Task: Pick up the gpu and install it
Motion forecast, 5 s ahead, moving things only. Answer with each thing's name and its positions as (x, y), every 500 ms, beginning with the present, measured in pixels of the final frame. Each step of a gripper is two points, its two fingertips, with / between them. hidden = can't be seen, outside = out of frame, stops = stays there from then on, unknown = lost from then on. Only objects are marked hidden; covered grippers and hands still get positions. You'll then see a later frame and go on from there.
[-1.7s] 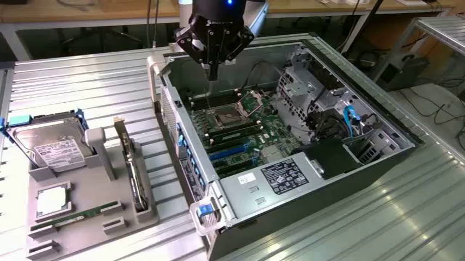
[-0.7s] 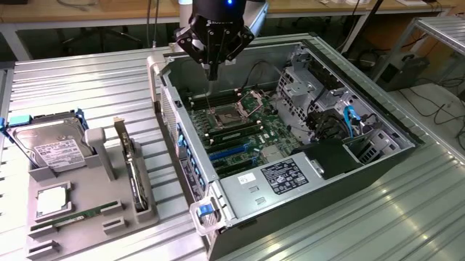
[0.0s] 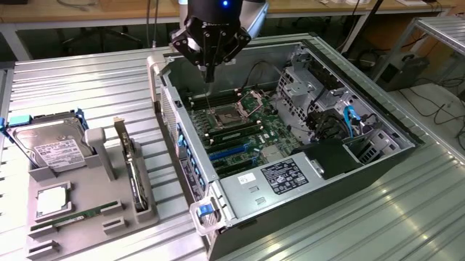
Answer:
gripper: (209, 80)/(207, 80) (201, 86)/(199, 86) (194, 91)/(193, 91) (182, 98)/(180, 98) (175, 105)/(173, 106) (166, 115)/(164, 115) (151, 123)/(149, 123) (136, 131)/(134, 131) (125, 136)/(122, 136) stops

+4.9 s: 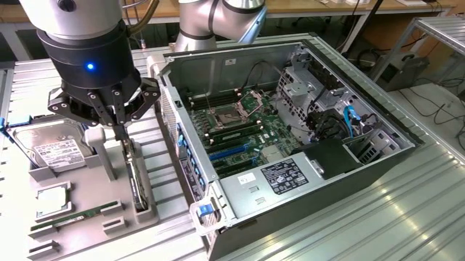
gripper: (125, 136)/(122, 136) (127, 136)/(120, 137) (133, 134)/(113, 138) (137, 140)/(113, 145) (138, 144)/(114, 149) (138, 148)/(116, 153) (139, 152)/(117, 157) (140, 156)/(118, 161) (140, 159)/(119, 164) (140, 163)/(119, 168) (141, 167)/(120, 172)

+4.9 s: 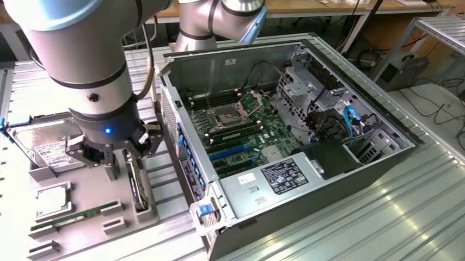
gripper: (140, 166)/(120, 171) (141, 170)/(121, 175) (142, 173)/(122, 178) (142, 174)/(122, 178) (142, 174)/(123, 179) (142, 173)/(123, 178) (142, 173)/(122, 178) (138, 174)/(127, 177) stops

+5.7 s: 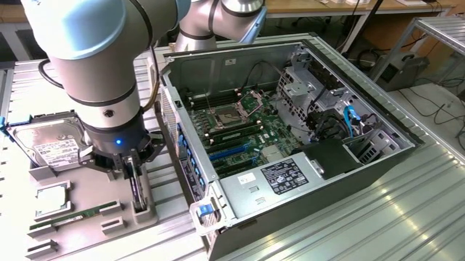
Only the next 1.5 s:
graphics card: (132, 170) (132, 168) (131, 164) (130, 159)
gripper: (138, 173)/(128, 176) (138, 171)/(128, 174) (137, 167)/(128, 170) (136, 161)/(126, 163)

